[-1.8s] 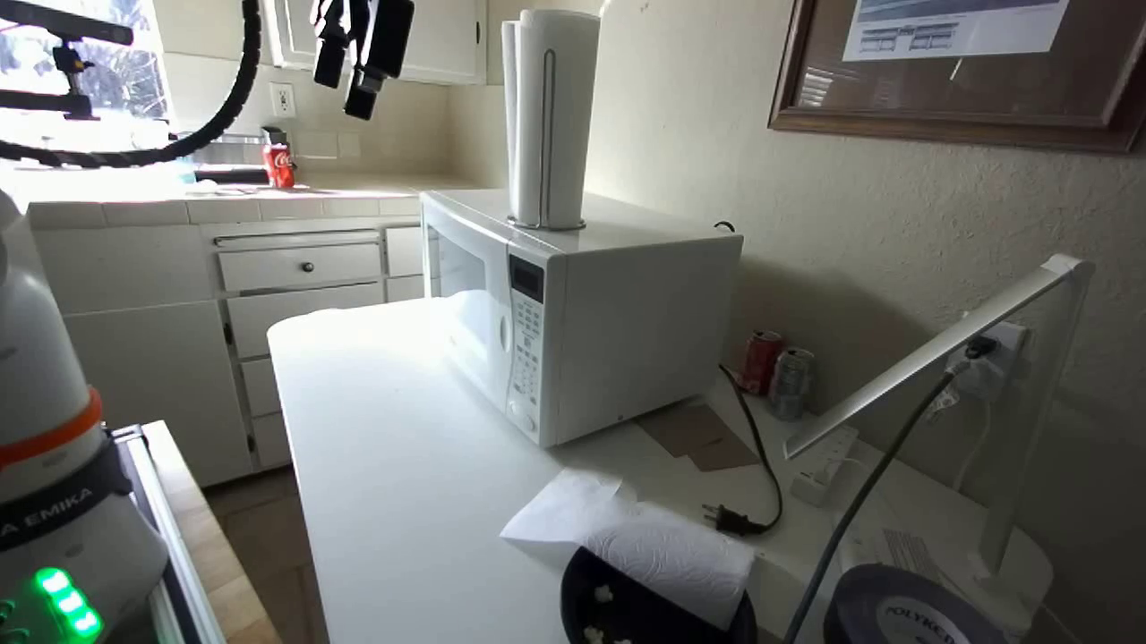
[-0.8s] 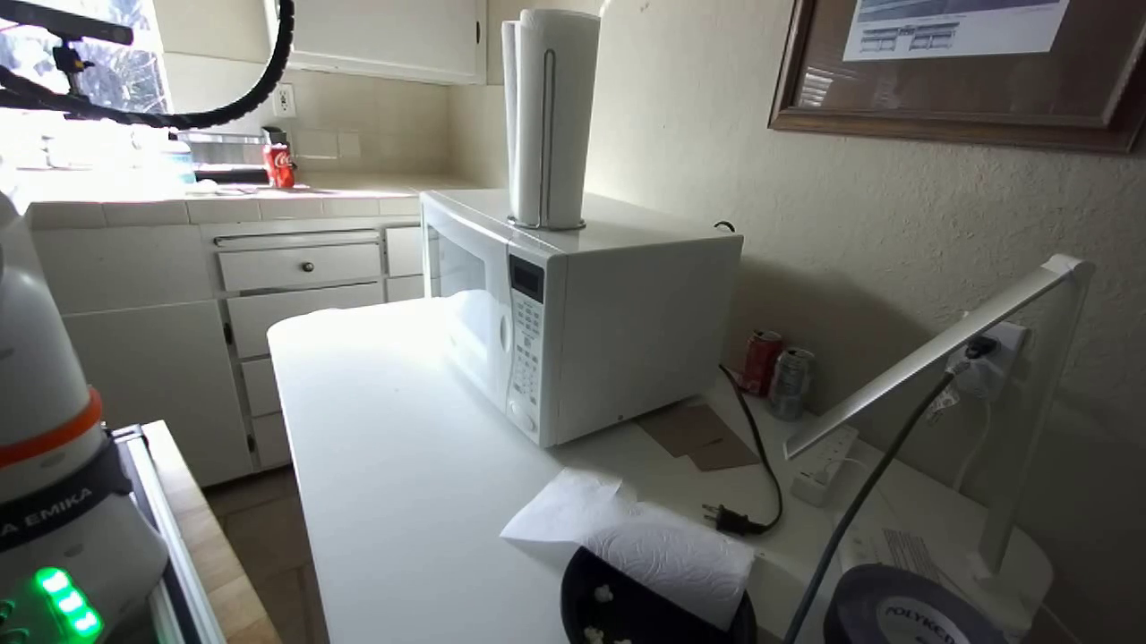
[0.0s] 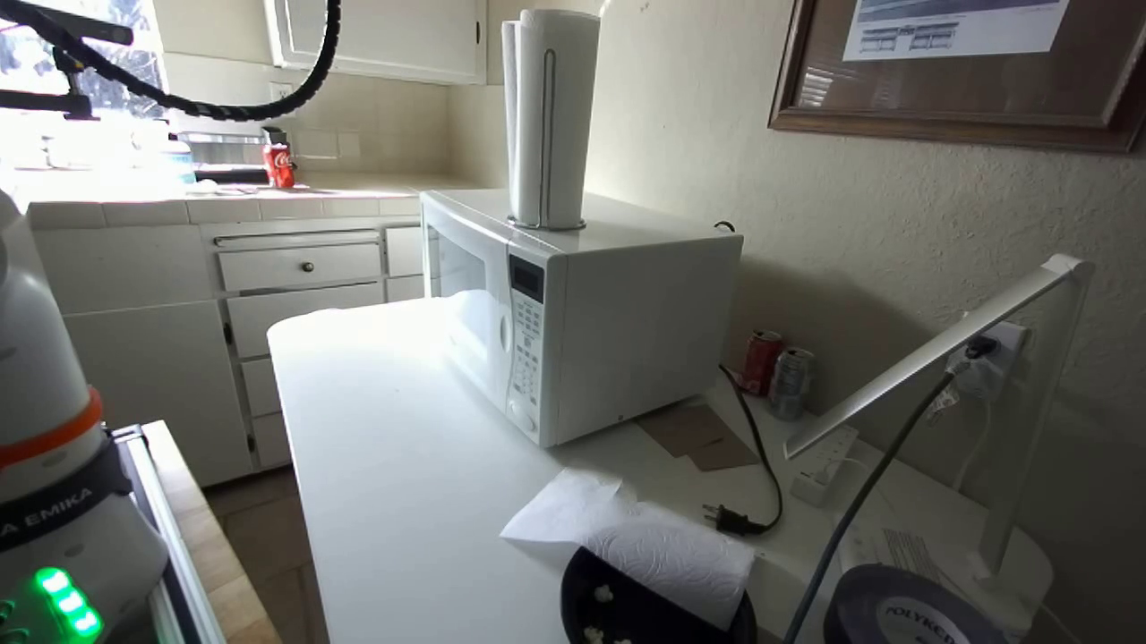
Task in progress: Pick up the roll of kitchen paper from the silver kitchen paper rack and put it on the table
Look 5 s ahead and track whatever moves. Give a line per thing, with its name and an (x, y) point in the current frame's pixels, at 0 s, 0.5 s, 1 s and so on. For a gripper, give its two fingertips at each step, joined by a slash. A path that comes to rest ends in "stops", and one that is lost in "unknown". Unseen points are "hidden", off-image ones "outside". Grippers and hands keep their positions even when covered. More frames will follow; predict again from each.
white kitchen paper roll: (553, 118) (553, 118) (553, 118) (553, 118) (553, 118) (554, 117) (555, 116) (557, 114) (557, 106) (555, 86) (548, 63)
gripper: outside outside outside/(556, 1) (608, 5)/(560, 9) (607, 6)/(559, 8) (605, 13)/(558, 13) (598, 25)/(568, 25) (587, 28)/(580, 28) (586, 24)/(580, 24) outside outside

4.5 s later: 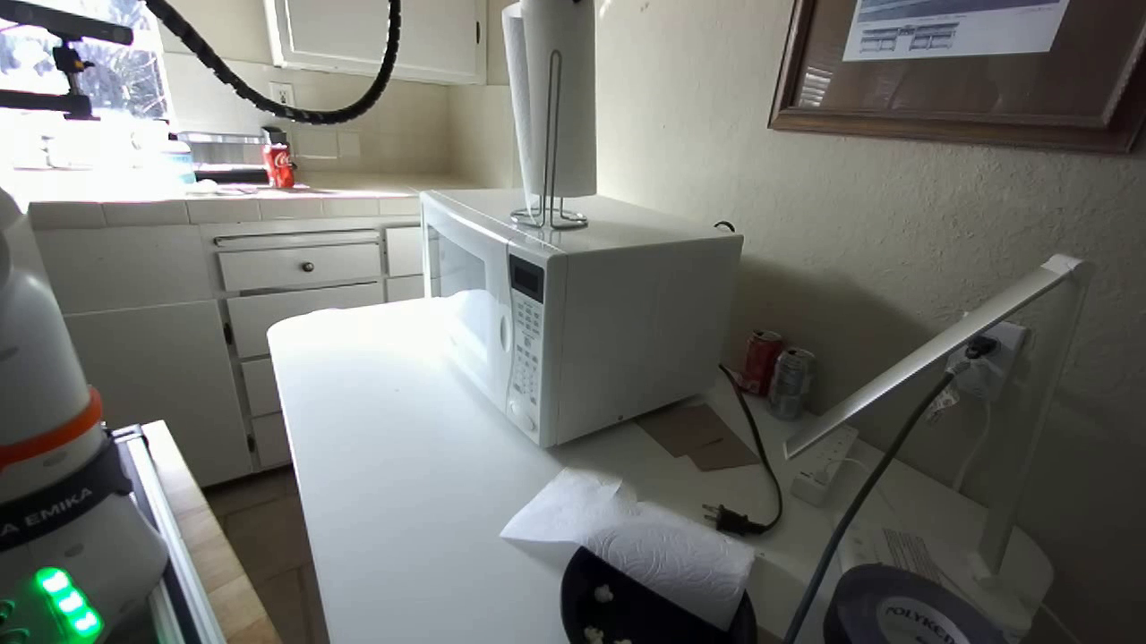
white kitchen paper roll: (555, 88) (549, 64) (543, 41) (536, 26) (537, 17) (541, 11) (546, 5) hidden hidden hidden hidden

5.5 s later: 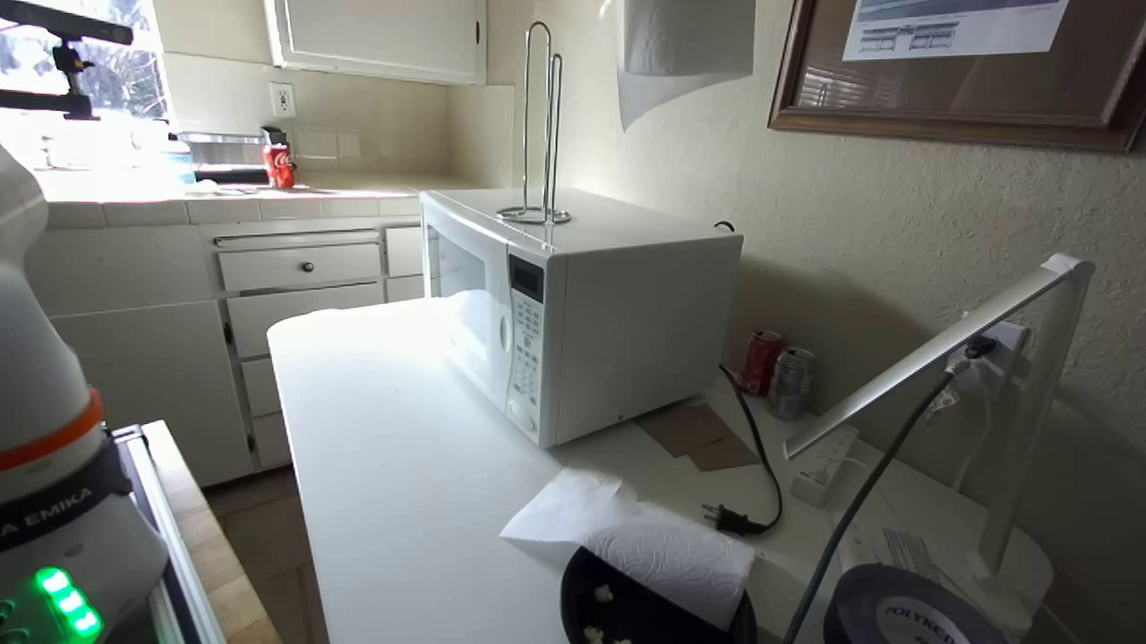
white kitchen paper roll: (688, 21) (689, 75) (689, 129) (708, 189) (726, 249) (729, 307) (705, 352) (697, 378) (697, 393) stops
gripper: outside outside (737, 15)/(730, 15) (751, 25)/(744, 25) (777, 143)/(770, 141) (769, 224)/(763, 221) (746, 279)/(740, 275) (742, 303)/(736, 298) (736, 325)/(730, 320) (733, 328)/(727, 324) (739, 332)/(720, 316)

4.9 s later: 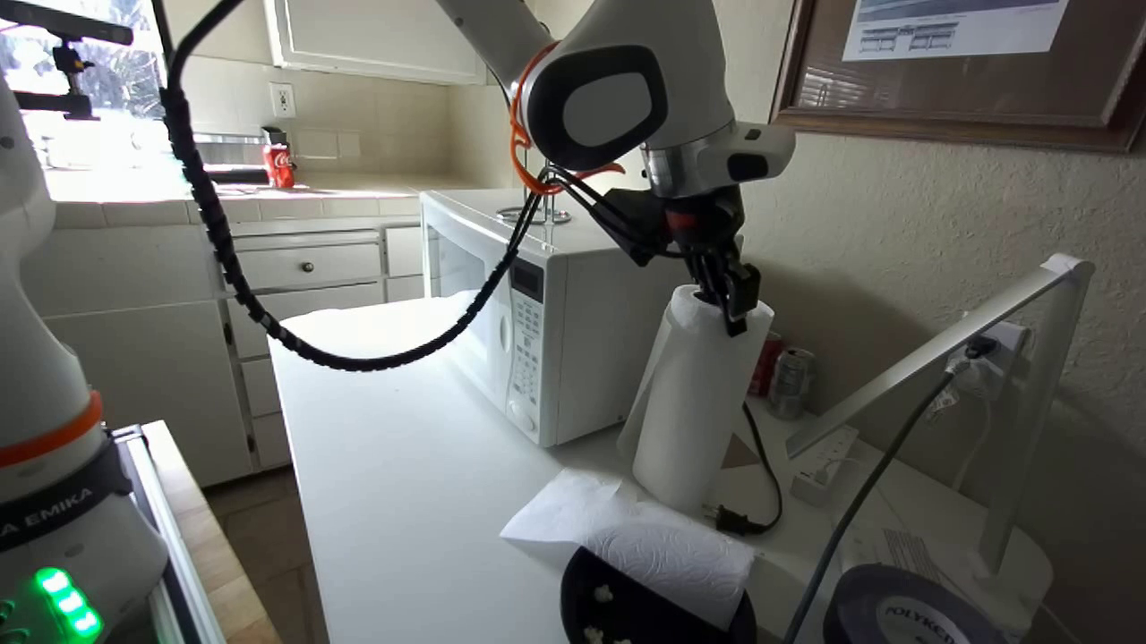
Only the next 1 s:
gripper: (737, 332)/(721, 318) (749, 316)/(711, 287) (756, 263)/(712, 238)

